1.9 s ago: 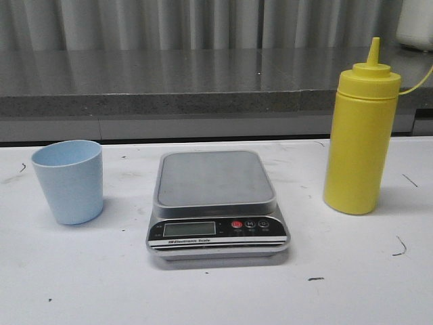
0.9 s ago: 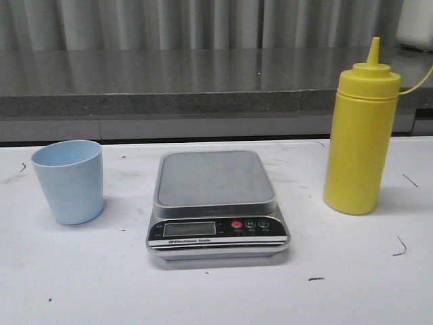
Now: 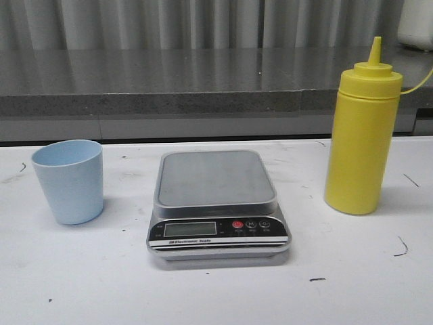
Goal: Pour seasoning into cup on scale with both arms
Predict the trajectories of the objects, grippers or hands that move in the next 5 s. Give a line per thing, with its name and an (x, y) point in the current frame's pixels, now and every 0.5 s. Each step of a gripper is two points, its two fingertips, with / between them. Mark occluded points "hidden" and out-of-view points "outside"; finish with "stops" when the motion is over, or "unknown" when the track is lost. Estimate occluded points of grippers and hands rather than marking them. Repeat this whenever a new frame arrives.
light blue cup: (70, 181) (70, 181) (70, 181) (70, 181) (70, 181) (70, 181) (71, 181) (68, 148) (158, 120) (199, 138) (204, 142)
robot's left gripper: outside outside outside outside (53, 67)/(103, 75) (84, 154)/(125, 167) (96, 177)/(108, 182) (92, 145)/(93, 145) (184, 115)/(185, 116) (223, 135)/(224, 135) (215, 130)/(236, 139)

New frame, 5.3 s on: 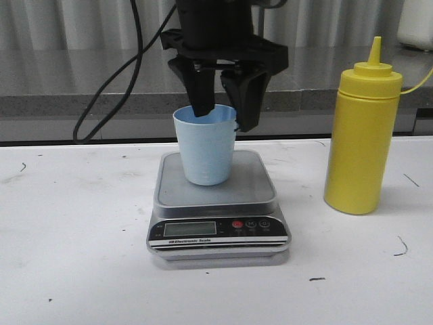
robot's left gripper: (210, 111)/(243, 123) (210, 62)/(238, 69) (190, 21)/(191, 21) (9, 32)/(9, 32) outside outside stops
robot's right gripper: outside outside outside outside outside outside outside outside outside (382, 186)/outside (363, 178)/(416, 175)

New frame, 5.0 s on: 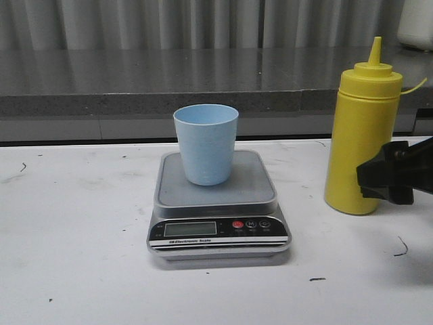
yellow squeeze bottle: (361, 136) (359, 134) (357, 132) (358, 132) (356, 124) (330, 86) (305, 48) (282, 33) (261, 32) (266, 20) (303, 6)
robot's right gripper: (363, 177)/(415, 174) (342, 168)/(391, 167) (325, 156)/(371, 155) (319, 168)/(363, 167) (322, 167)/(358, 167) (325, 127)/(360, 110) (320, 91)/(330, 52) (296, 68)/(289, 32) (266, 40)/(252, 3) (265, 39)/outside (267, 23)/(300, 24)

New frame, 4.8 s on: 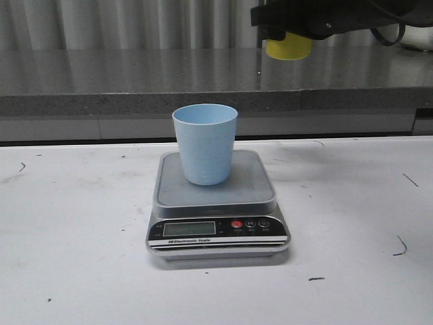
yellow squeeze bottle: (294, 3) (319, 13) (372, 93) (367, 138) stops
robot's right gripper: (267, 23)/(300, 19) (274, 21)/(308, 22) (327, 134)/(367, 130) (321, 174)/(360, 172) (334, 208)/(378, 204) (402, 191)/(405, 190) outside outside stops

